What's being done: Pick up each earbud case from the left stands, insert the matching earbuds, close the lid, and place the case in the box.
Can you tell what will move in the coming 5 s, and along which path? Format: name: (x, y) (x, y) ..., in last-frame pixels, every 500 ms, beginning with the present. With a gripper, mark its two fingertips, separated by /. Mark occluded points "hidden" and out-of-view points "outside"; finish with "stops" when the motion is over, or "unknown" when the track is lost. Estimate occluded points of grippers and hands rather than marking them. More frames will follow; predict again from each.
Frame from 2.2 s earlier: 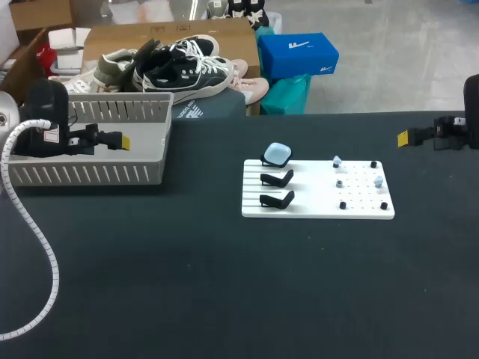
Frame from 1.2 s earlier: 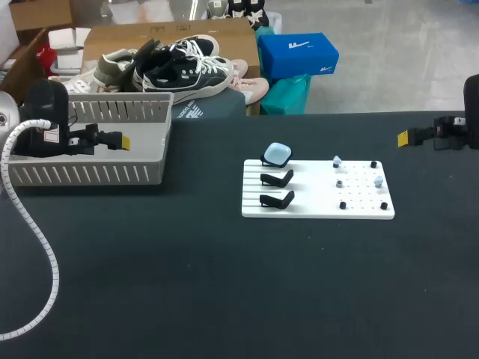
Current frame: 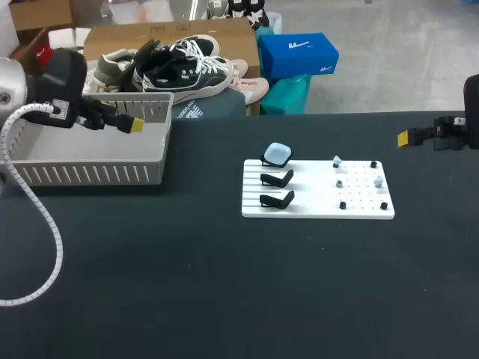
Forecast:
light blue earbud case: (278, 153) (278, 153) (278, 153) (278, 153) (278, 153) (278, 153) (278, 153) (278, 153) (277, 151) (274, 137) (276, 135)
robot's left gripper: (114, 113)/(140, 126) (158, 101)/(171, 128) (204, 106)/(208, 137) (236, 121)/(238, 149) (254, 131)/(256, 157) (261, 139)/(262, 159) (267, 146)/(267, 162) (271, 147)/(273, 161) (273, 151)/(274, 159) (267, 140)/(268, 147) (273, 129)/(273, 137)

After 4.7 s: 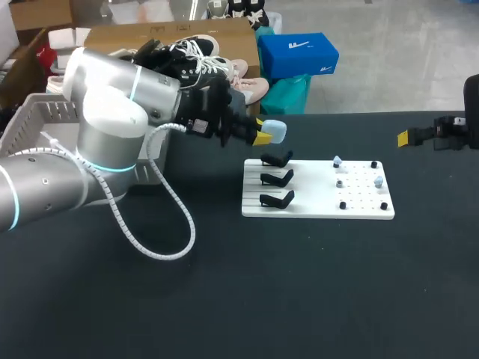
light blue earbud case: (273, 132) (278, 137) (275, 149) (276, 153) (280, 157) (291, 162) (294, 164) stops
robot's left gripper: (269, 131)/(269, 138) (274, 136)/(274, 145) (270, 148)/(270, 157) (269, 148)/(270, 158) (276, 160)/(277, 169) (290, 163)/(290, 173) stops
robot's right gripper: (401, 142)/(434, 144) (401, 142)/(434, 144) (401, 142)/(434, 144) (401, 142)/(434, 144) (398, 143)/(431, 144) (372, 172)/(404, 162) (339, 180)/(372, 169) (319, 183)/(354, 171) (309, 179)/(344, 169) (301, 176)/(336, 166) (301, 175)/(335, 165)

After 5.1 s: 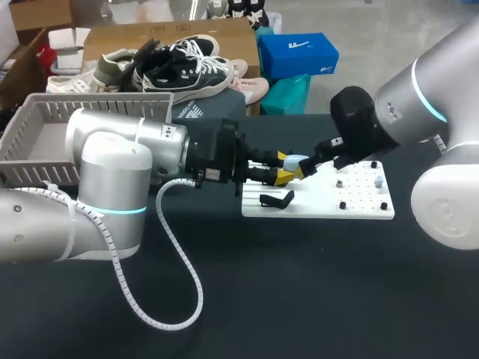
robot's right gripper: (301, 175)/(336, 165) (300, 173)/(335, 164) (299, 166)/(335, 156) (324, 150)/(360, 134) (375, 171)/(415, 149) (370, 180)/(404, 160) (372, 183)/(392, 173) (373, 187)/(390, 179) (375, 187)/(389, 180) (378, 185)/(387, 181) (380, 184)/(386, 181)

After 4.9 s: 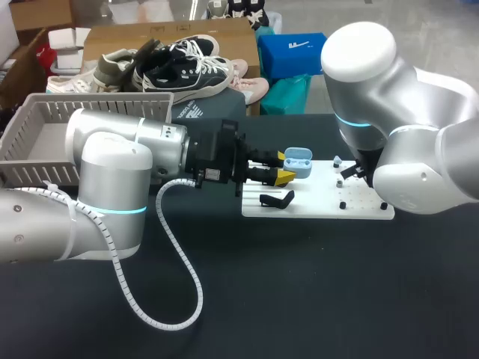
light blue earbud: hidden hidden (385, 163) (362, 156) (333, 156) hidden hidden hidden hidden (328, 152) (326, 152)
robot's right gripper: (379, 185)/(386, 181) (381, 178)/(387, 175) (382, 169)/(389, 166) (358, 162)/(365, 157) (326, 162)/(332, 157) (320, 160)/(326, 155) (322, 159)/(328, 154) (326, 155)/(335, 153) (325, 157)/(333, 155) (324, 160)/(332, 158) (326, 156)/(335, 156)

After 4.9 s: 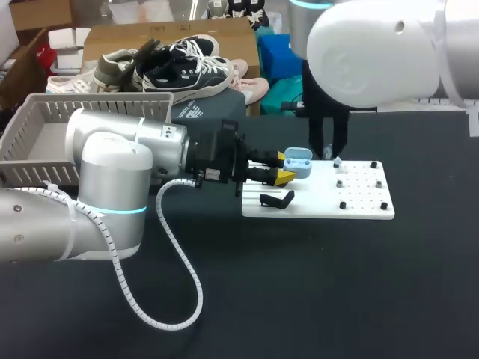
light blue earbud: (329, 152) (316, 152) (306, 153) (304, 153) (306, 154) (304, 156) (303, 156) (303, 157) (304, 159) stops
robot's right gripper: (325, 155)/(334, 155) (309, 156)/(318, 156) (306, 156)/(315, 157) (304, 154)/(312, 156) (304, 158)/(312, 160) (304, 160)/(312, 162) (303, 160)/(311, 161) (304, 162)/(311, 163) (303, 163)/(311, 164) (298, 162)/(313, 165) (305, 145)/(324, 151)

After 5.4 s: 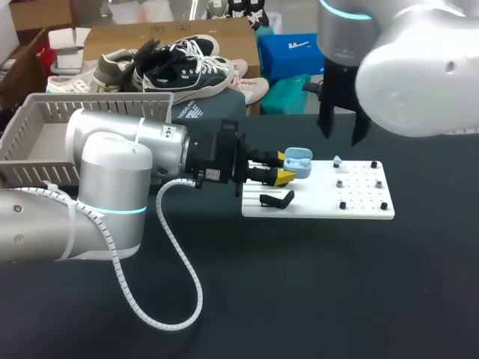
robot's right gripper: (331, 136)/(352, 142) (345, 129)/(369, 134) (335, 138)/(368, 146) (339, 151)/(360, 156) (333, 157)/(355, 164) (331, 160)/(350, 165) (331, 161)/(348, 166) (329, 161)/(345, 166) (330, 161)/(344, 166) (334, 164)/(340, 165) (336, 159)/(342, 161)

